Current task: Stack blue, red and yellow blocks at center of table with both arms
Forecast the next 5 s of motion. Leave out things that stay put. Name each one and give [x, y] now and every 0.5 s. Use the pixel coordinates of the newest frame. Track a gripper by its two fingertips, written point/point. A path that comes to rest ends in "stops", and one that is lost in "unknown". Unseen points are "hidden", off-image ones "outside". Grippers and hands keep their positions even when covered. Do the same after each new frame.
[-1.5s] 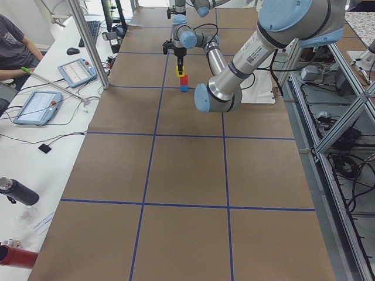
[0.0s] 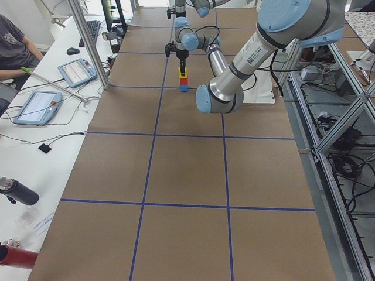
robot's left gripper: [183, 76]/[183, 72] [183, 77]/[183, 72] [183, 77]/[183, 72] [183, 78]/[183, 69] [185, 75]/[185, 66] [182, 87]/[185, 77] [166, 128]/[172, 115] [159, 164]/[166, 148] [161, 180]/[167, 162] [163, 185]/[169, 167] [165, 181]/[171, 163]
robot's right gripper: [183, 37]/[183, 31] [183, 37]/[183, 31] [183, 37]/[182, 31] [182, 37]/[182, 31] [182, 37]/[182, 31] [182, 29]/[182, 24] [182, 20]/[183, 15] [183, 14]/[183, 10] stops

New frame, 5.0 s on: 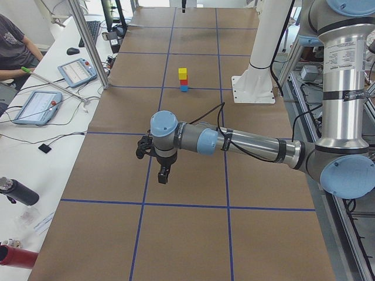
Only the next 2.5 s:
robot's left gripper: [165, 181]/[171, 163] [165, 181]/[171, 162] [165, 181]/[171, 162] [167, 184]/[173, 165] [170, 187]/[174, 168] [171, 188]/[174, 168]

